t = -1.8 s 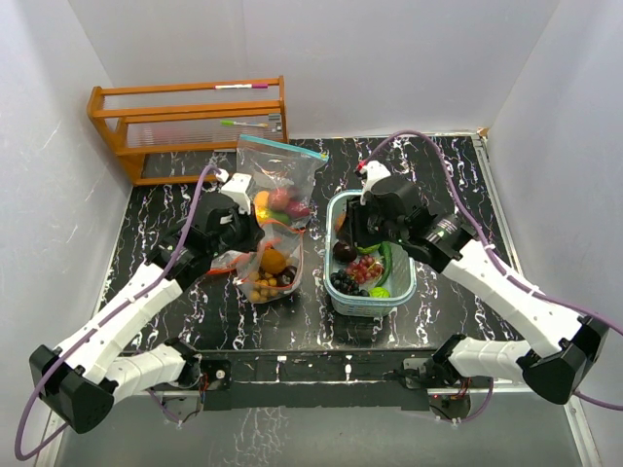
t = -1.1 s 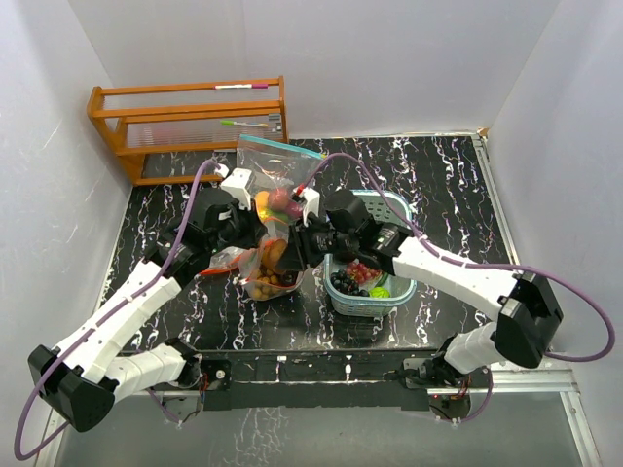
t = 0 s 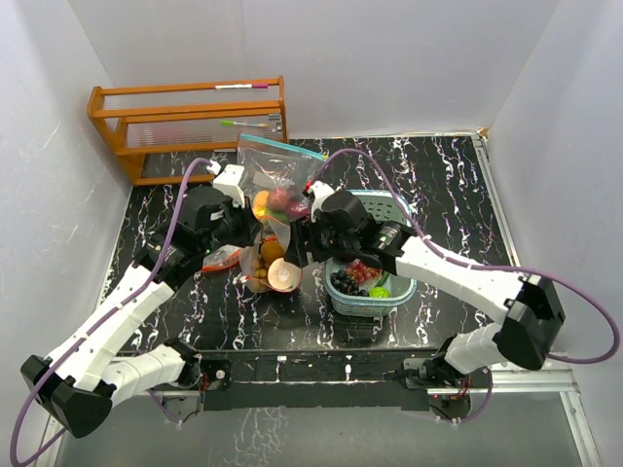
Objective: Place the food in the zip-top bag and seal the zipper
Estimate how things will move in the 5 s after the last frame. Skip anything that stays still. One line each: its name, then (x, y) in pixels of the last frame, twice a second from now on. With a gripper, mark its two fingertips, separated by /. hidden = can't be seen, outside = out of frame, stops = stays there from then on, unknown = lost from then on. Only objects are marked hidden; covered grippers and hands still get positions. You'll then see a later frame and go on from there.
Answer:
clear zip bag with orange zipper: (272, 255) (274, 255) (276, 257) (278, 258) (280, 260) (290, 253) (282, 243) (279, 236) (278, 233) (267, 243) (259, 271)
brown food piece with cream cut face: (283, 274) (285, 271) (283, 276) (281, 281) (278, 285) (296, 282) (291, 275) (288, 266) (288, 264) (259, 258) (252, 282)
round orange fruit: (273, 251) (273, 250) (275, 253) (277, 255) (279, 258) (290, 254) (278, 248) (273, 242) (271, 239) (261, 243) (260, 267)
cluster of small tan fruits: (260, 273) (261, 272) (265, 273) (270, 274) (274, 274) (282, 273) (275, 265) (270, 257) (269, 255) (259, 274) (247, 301)
dark purple plum: hidden hidden hidden hidden hidden (307, 260) (294, 248) (290, 240) (288, 236) (279, 252) hidden
robot's left gripper: (260, 224)/(261, 224) (259, 221)/(260, 222) (255, 222)/(256, 222) (256, 225)/(257, 226) (260, 229)/(270, 232) (236, 247)/(265, 266) (263, 259)/(282, 277) (266, 264)/(282, 278) (273, 267)/(276, 268) (247, 244)/(249, 246) (249, 263)/(251, 265)
robot's right gripper: (285, 257)/(305, 248) (296, 261)/(298, 260) (280, 213)/(283, 212) (289, 242)/(291, 241) (296, 248)/(298, 247) (306, 231)/(308, 231) (293, 218)/(295, 218) (284, 204)/(286, 205) (282, 203)/(284, 204) (298, 204)/(301, 205) (307, 212)/(332, 196)

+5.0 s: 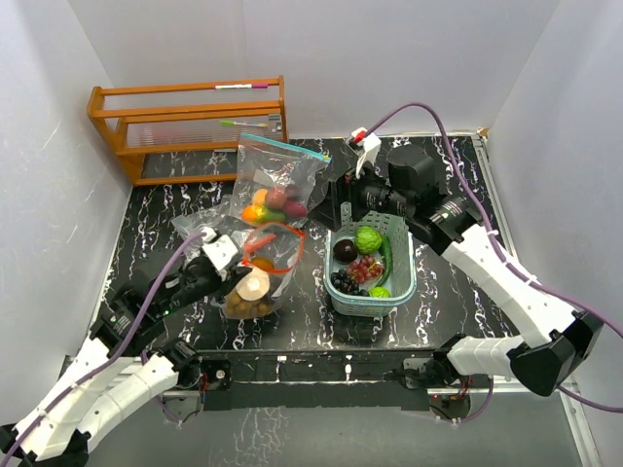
clear zip bag with orange zipper: (259, 272) (272, 272) (276, 263) (272, 250) (270, 281) (285, 285) (292, 280) stops
brown food piece with cream cut face: (252, 283) (270, 282) (272, 266) (264, 243) (268, 272) (285, 276) (294, 275) (295, 274) stops
round orange fruit: (260, 269) (276, 269) (281, 258) (279, 240) (279, 279) (294, 289) (303, 287) (305, 284) (305, 281) stops
cluster of small tan fruits: (246, 303) (261, 302) (261, 288) (251, 266) (245, 285) (260, 280) (269, 274) (268, 273) (265, 275) stops
dark purple plum: hidden hidden hidden (279, 268) (263, 299) (272, 301) (281, 297) stops
robot's left gripper: (251, 265)/(252, 267) (271, 280)/(272, 283) (250, 258)/(251, 261) (224, 235)/(226, 237) (248, 240)/(250, 243) (266, 240)/(267, 243) (274, 241)/(275, 244) (272, 239)/(273, 242) (271, 238)/(272, 242) (263, 237)/(267, 245) (266, 240)/(267, 242)
robot's right gripper: (308, 213)/(333, 195) (305, 241)/(325, 218) (300, 233)/(321, 209) (322, 229)/(351, 208) (317, 250)/(334, 219) (295, 251)/(307, 217) (279, 250)/(292, 216) (273, 255)/(288, 227) (280, 245)/(282, 242) (278, 251)/(279, 249) (275, 250)/(276, 248)

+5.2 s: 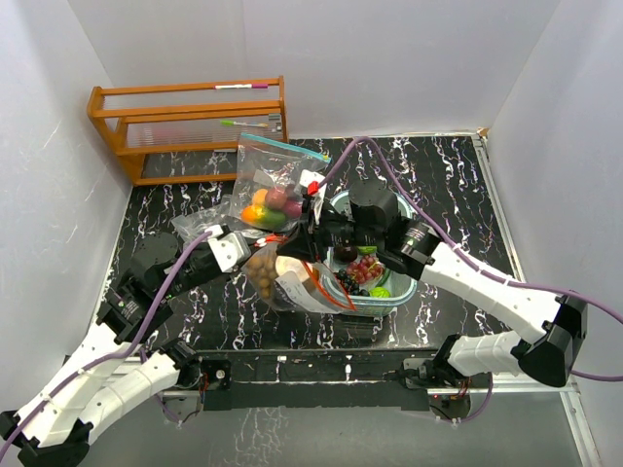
round orange fruit: (309, 277) (308, 278) (310, 280) (310, 282) (310, 282) (310, 282) (310, 282) (310, 282) (310, 282) (307, 282) (293, 282)
dark purple plum: (285, 295) (286, 296) (288, 300) (289, 302) (289, 302) (289, 302) (289, 302) (289, 302) (289, 302) (286, 302) (271, 301)
robot's right gripper: (275, 250)/(277, 246) (287, 251)/(302, 212) (280, 241)/(283, 230) (274, 252)/(276, 232) (267, 250)/(269, 230) (266, 245)/(266, 235) (265, 246)/(266, 234) (266, 247)/(267, 234) (266, 249)/(268, 234) (267, 243)/(267, 239) (270, 246)/(271, 242)

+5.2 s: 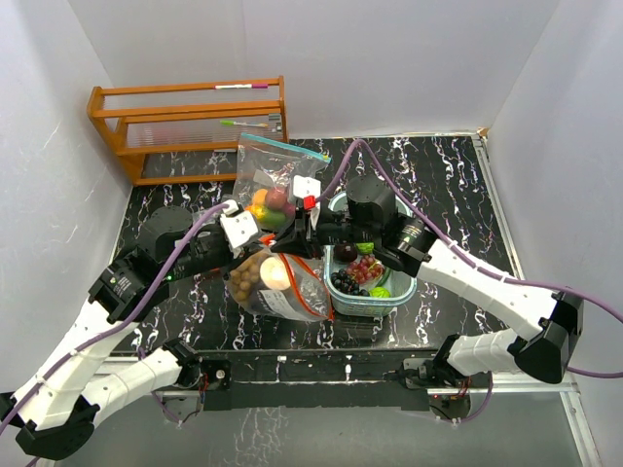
clear zip bag with orange zipper: (278, 283) (284, 288) (288, 292) (287, 289) (277, 279) (263, 266) (249, 251) (245, 243) (242, 239) (249, 222) (278, 199)
brown food piece with cream cut face: (276, 273) (285, 280) (292, 286) (291, 283) (281, 271) (264, 256) (248, 241) (244, 232) (239, 228) (246, 213) (273, 189)
round orange fruit: (287, 282) (296, 290) (303, 297) (302, 293) (293, 281) (278, 266) (264, 251) (258, 243) (253, 238) (258, 223) (285, 198)
cluster of small tan fruits: (246, 277) (254, 286) (261, 292) (261, 289) (250, 279) (234, 264) (220, 250) (215, 242) (212, 240) (220, 233) (257, 214)
dark purple plum: (264, 301) (273, 308) (282, 313) (281, 310) (273, 297) (258, 282) (242, 267) (235, 260) (231, 257) (241, 241) (279, 215)
robot's left gripper: (261, 243)/(262, 245) (263, 253)/(265, 258) (267, 253)/(267, 255) (266, 250)/(266, 251) (253, 239)/(253, 240) (231, 221)/(232, 223) (212, 202)/(214, 203) (203, 192)/(204, 193) (200, 190)/(201, 191) (204, 178)/(205, 179) (254, 142)/(256, 142)
robot's right gripper: (271, 246)/(271, 241) (267, 252)/(268, 248) (267, 258)/(267, 254) (270, 255)/(271, 251) (275, 252)/(276, 248) (277, 254)/(278, 250) (284, 261)/(286, 257) (289, 264)/(290, 260) (294, 268)/(296, 264) (287, 252)/(310, 221) (300, 233)/(329, 206)

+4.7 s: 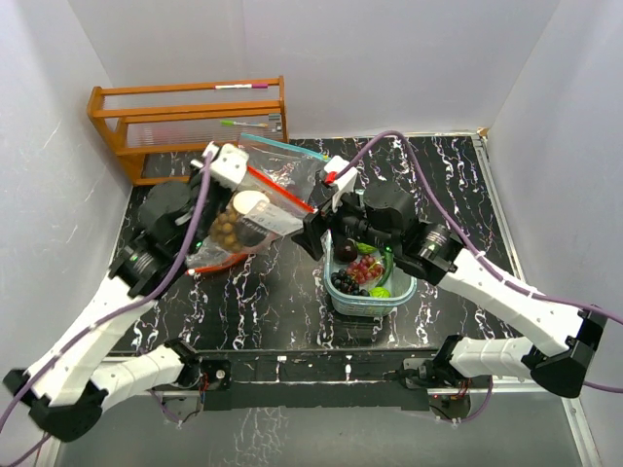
clear zip bag with orange zipper: (254, 212) (286, 198) (293, 230) (292, 254) stops
clear zip bag with orange zipper: (220, 235) (220, 235) (220, 235) (220, 235) (220, 235) (220, 235) (218, 233) (217, 223) (245, 190) (274, 193) (274, 196)
brown food piece with cream cut face: (251, 203) (280, 190) (289, 241) (291, 276) stops
round orange fruit: (263, 214) (290, 198) (298, 230) (301, 254) (302, 255) (302, 255) (302, 255) (302, 256) stops
cluster of small tan fruits: (226, 229) (269, 217) (278, 230) (277, 236) (277, 236) (277, 236) (277, 236) (278, 237) stops
dark purple plum: (249, 232) (292, 212) (304, 225) hidden hidden hidden hidden hidden (305, 242) stops
robot's left gripper: (224, 161)/(226, 162) (259, 138)/(262, 139) (226, 151)/(264, 157) (165, 168)/(209, 164) (56, 192)/(107, 165) (40, 205)/(92, 176) (31, 212)/(84, 182) (31, 211)/(85, 182) (85, 176)/(138, 169) (223, 177)/(254, 186) (248, 171)/(276, 180)
robot's right gripper: (292, 235)/(319, 207) (309, 231)/(339, 205) (307, 236)/(337, 210) (268, 256)/(291, 230) (228, 264)/(246, 237) (234, 266)/(250, 237) (233, 256)/(241, 239) (236, 244)/(237, 242) (280, 158)/(282, 158) (276, 198)/(278, 197) (274, 201)/(275, 201)

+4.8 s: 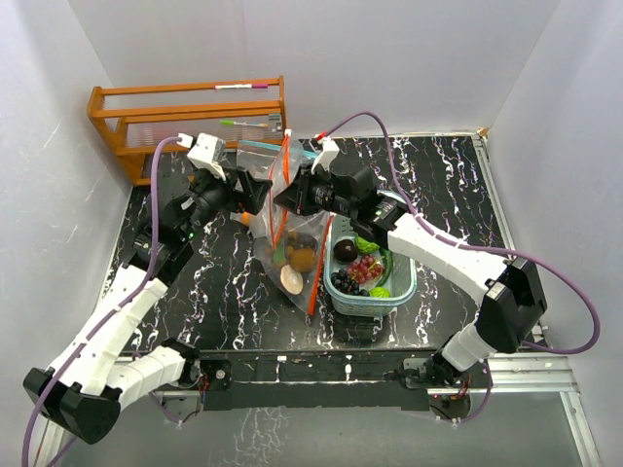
clear zip bag with orange zipper: (292, 255) (292, 255) (292, 255) (292, 255) (292, 255) (292, 255) (292, 255) (292, 255) (290, 256) (270, 267) (234, 277)
clear zip bag with orange zipper: (274, 193) (273, 202) (276, 200) (280, 202) (275, 205) (263, 207) (243, 209) (207, 200) (182, 199) (179, 198) (175, 195)
brown food piece with cream cut face: (292, 279) (292, 279) (292, 279) (292, 279) (292, 279) (292, 279) (292, 279) (292, 279) (290, 281) (275, 292) (238, 305)
round orange fruit: (303, 260) (303, 260) (303, 260) (303, 260) (303, 260) (303, 260) (303, 260) (303, 260) (301, 262) (284, 273) (246, 285)
cluster of small tan fruits: (278, 241) (278, 241) (278, 241) (278, 241) (278, 241) (278, 241) (278, 241) (278, 241) (275, 244) (250, 261) (211, 268)
dark purple plum: (305, 242) (305, 242) (305, 242) (305, 242) (305, 242) (305, 242) (305, 242) (305, 242) (302, 244) (281, 256) (242, 266)
robot's left gripper: (241, 171)/(270, 180) (258, 175)/(279, 182) (263, 182)/(278, 187) (267, 189)/(268, 189) (233, 181)/(234, 182) (232, 189)/(234, 189) (212, 186)/(214, 186) (178, 176)/(179, 176) (146, 180)/(148, 180) (144, 179)/(146, 179) (140, 176)/(142, 176)
robot's right gripper: (275, 198)/(277, 198) (272, 210)/(274, 210) (274, 209)/(276, 208) (283, 209)/(285, 208) (313, 216)/(315, 216) (311, 220)/(323, 217) (289, 231)/(310, 213) (287, 223)/(314, 207) (274, 238)/(292, 223) (260, 247)/(262, 246) (225, 244)/(242, 232)

